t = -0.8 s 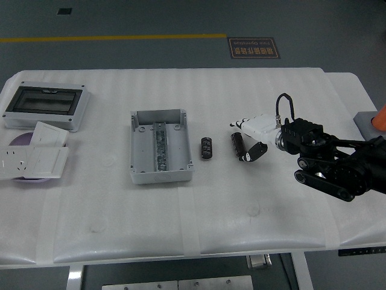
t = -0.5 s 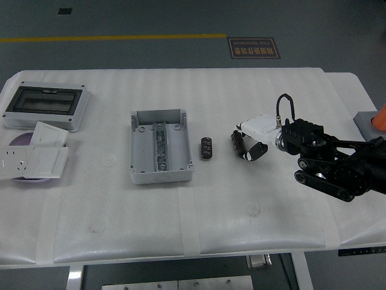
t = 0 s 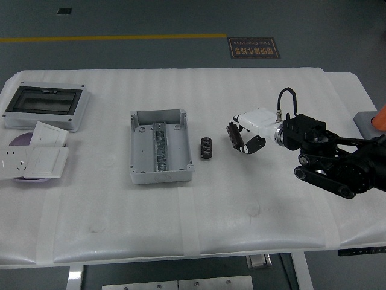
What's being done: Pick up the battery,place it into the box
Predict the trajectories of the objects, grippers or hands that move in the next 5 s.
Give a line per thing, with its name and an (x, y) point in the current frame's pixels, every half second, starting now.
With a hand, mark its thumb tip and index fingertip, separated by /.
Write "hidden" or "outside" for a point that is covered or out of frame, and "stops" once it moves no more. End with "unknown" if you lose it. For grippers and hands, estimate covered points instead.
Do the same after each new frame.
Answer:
long black cylindrical battery: (235, 136) (174, 119) (148, 138) (147, 156) stops
short black cylindrical battery: (206, 148) (206, 148) (206, 148) (206, 148) (206, 148) (206, 148) (206, 148) (207, 142) (192, 126) (168, 125) (162, 143)
white and black robot hand: (238, 148)/(230, 124) (177, 134)/(168, 104) (152, 144)/(141, 105) (166, 143)/(158, 103) (189, 147)/(184, 110) (202, 158)/(198, 124) (204, 161)/(201, 129) (208, 154)/(205, 131) (195, 137)/(188, 114) (171, 137)/(164, 112) (174, 146)/(172, 115)

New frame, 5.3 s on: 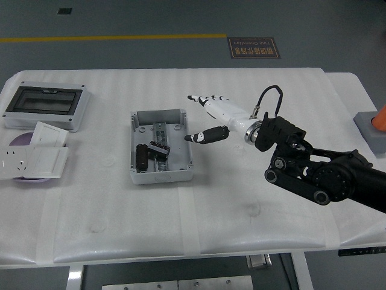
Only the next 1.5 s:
white and black robot hand: (185, 138)/(188, 97) (246, 98)/(264, 62) (288, 72)/(315, 43) (330, 60)/(361, 40)

